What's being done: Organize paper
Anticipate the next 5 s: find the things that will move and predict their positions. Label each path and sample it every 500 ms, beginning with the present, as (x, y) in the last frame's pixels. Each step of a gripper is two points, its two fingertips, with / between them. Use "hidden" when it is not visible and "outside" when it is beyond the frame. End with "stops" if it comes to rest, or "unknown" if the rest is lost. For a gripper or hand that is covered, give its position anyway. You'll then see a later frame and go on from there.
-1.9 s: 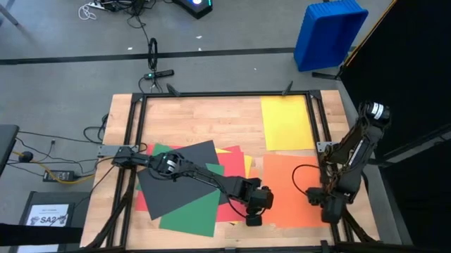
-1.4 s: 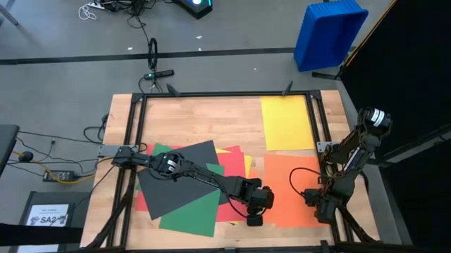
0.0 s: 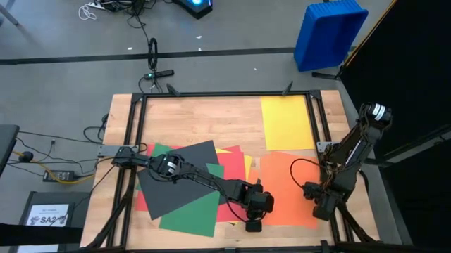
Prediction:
robot's left gripper: (262, 215)/(262, 215) (261, 208)/(261, 208) (259, 184)/(259, 184) (259, 180)/(259, 180) (260, 174)/(260, 174) (259, 161)/(259, 161) (255, 155)/(255, 155) (260, 157)/(260, 157) (267, 156)/(267, 156) (266, 154)/(266, 154) (270, 146)/(270, 146)
robot's right gripper: (320, 202)/(320, 202) (322, 193)/(322, 193) (323, 186)/(323, 186) (320, 186)/(320, 186) (318, 185)/(318, 185) (318, 184)/(318, 184) (316, 182)/(316, 182) (315, 182)/(315, 182) (315, 181)/(315, 181) (317, 182)/(317, 182) (296, 213)/(296, 213)

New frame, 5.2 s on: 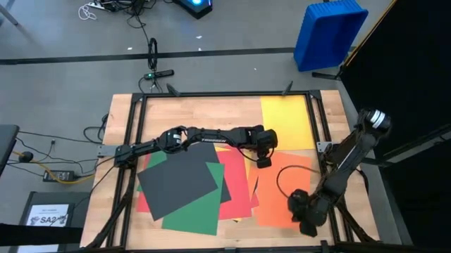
stack of orange paper: (285, 189) (284, 193) (289, 196) (291, 196) stops
robot's left gripper: (268, 148)/(268, 148) (264, 152)/(264, 152) (265, 163)/(265, 163) (265, 159)/(265, 159) (267, 159)/(267, 159) (270, 154)/(270, 154) (271, 154)/(271, 154) (271, 155)/(271, 155) stops
robot's right gripper: (294, 222)/(294, 222) (295, 233)/(295, 233) (300, 229)/(300, 229) (307, 233)/(307, 233) stops

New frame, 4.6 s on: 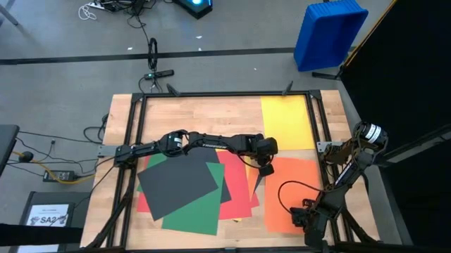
robot's left gripper: (269, 159)/(269, 159) (269, 156)/(269, 156) (266, 164)/(266, 164) (265, 188)/(265, 188) (264, 189)/(264, 189) (262, 193)/(262, 193) (262, 195)/(262, 195) stops
robot's right gripper: (305, 230)/(305, 230) (308, 232)/(308, 232) (308, 232)/(308, 232) (307, 230)/(307, 230) (325, 201)/(325, 201) (325, 206)/(325, 206) (323, 206)/(323, 206) (317, 204)/(317, 204) stops

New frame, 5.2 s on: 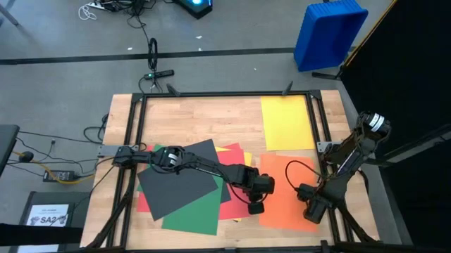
robot's left gripper: (259, 196)/(259, 196) (257, 196)/(257, 196) (257, 193)/(257, 193) (258, 194)/(258, 194) (259, 194)/(259, 194) (260, 194)/(260, 194) (259, 195)/(259, 195) (257, 194)/(257, 194) (256, 188)/(256, 188) (269, 206)/(269, 206) (274, 224)/(274, 224)
robot's right gripper: (316, 203)/(316, 203) (320, 199)/(320, 199) (320, 197)/(320, 197) (317, 196)/(317, 196) (313, 196)/(313, 196) (313, 195)/(313, 195) (314, 191)/(314, 191) (319, 194)/(319, 194) (311, 189)/(311, 189) (295, 163)/(295, 163) (284, 155)/(284, 155)

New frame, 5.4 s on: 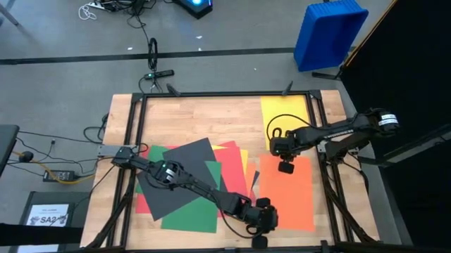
robot's left gripper: (275, 231)/(275, 231) (266, 200)/(266, 200) (277, 153)/(277, 153) (276, 154)/(276, 154) (278, 155)/(278, 155) (278, 155)/(278, 155) (277, 155)/(277, 155) (276, 157)/(276, 157) (275, 160)/(275, 160) (275, 159)/(275, 159) (276, 155)/(276, 155)
robot's right gripper: (283, 156)/(283, 156) (288, 176)/(288, 176) (291, 211)/(291, 211) (285, 226)/(285, 226) (281, 235)/(281, 235) (285, 234)/(285, 234) (284, 238)/(284, 238) (286, 232)/(286, 232) (290, 230)/(290, 230) (292, 233)/(292, 233) (296, 235)/(296, 235)

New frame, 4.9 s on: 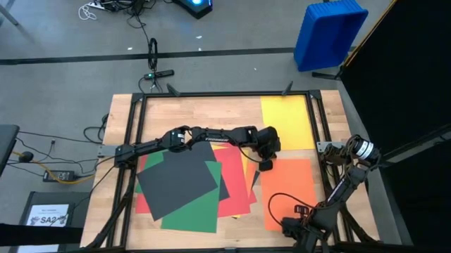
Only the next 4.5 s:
stack of orange paper: (289, 194) (290, 194) (290, 194) (290, 194) (290, 194) (291, 194) (296, 194) (298, 194) stops
robot's left gripper: (276, 156)/(276, 156) (277, 140)/(277, 140) (259, 122)/(259, 122) (240, 127)/(240, 127) (234, 147)/(234, 147) stops
robot's right gripper: (295, 235)/(295, 235) (293, 221)/(293, 221) (268, 203)/(268, 203) (260, 200)/(260, 200) (259, 196)/(259, 196) (263, 196)/(263, 196) (270, 196)/(270, 196) (273, 196)/(273, 196) (271, 192)/(271, 192) (256, 176)/(256, 176)

